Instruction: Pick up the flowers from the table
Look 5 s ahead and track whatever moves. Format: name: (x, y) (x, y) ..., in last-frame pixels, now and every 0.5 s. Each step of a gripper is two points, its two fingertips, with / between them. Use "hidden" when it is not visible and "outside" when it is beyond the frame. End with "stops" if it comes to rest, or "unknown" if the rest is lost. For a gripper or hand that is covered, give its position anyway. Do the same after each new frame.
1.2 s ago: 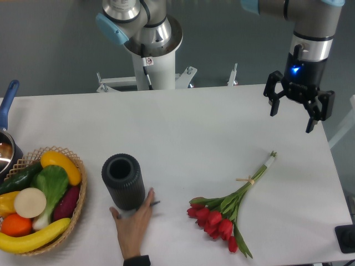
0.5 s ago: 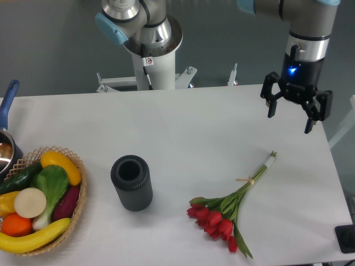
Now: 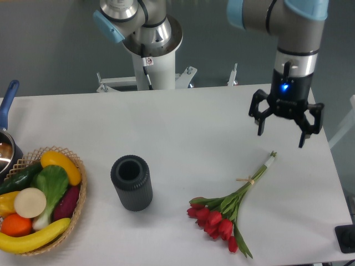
red tulip bouquet: (230, 207) (230, 207) (230, 207) (230, 207) (230, 207) (230, 207) (230, 207) (229, 207) (229, 208) (232, 210) (238, 213)
gripper: (300, 144)/(262, 134) (284, 170)/(246, 161) (255, 193)/(221, 182) (253, 194)/(222, 182) (253, 202)/(226, 186) (250, 206)/(224, 190) (243, 210)/(218, 193) (241, 210)/(217, 195) (235, 208)/(224, 201) (236, 207)/(229, 204) (242, 211)/(234, 208)

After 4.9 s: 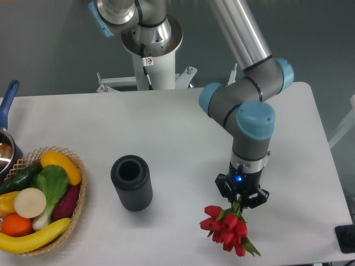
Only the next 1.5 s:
red tulip bouquet: (235, 214) (250, 208) (262, 186) (274, 164)
gripper: (242, 211)/(235, 207) (255, 201)/(246, 199) (268, 179)/(257, 176) (267, 169)/(255, 165)

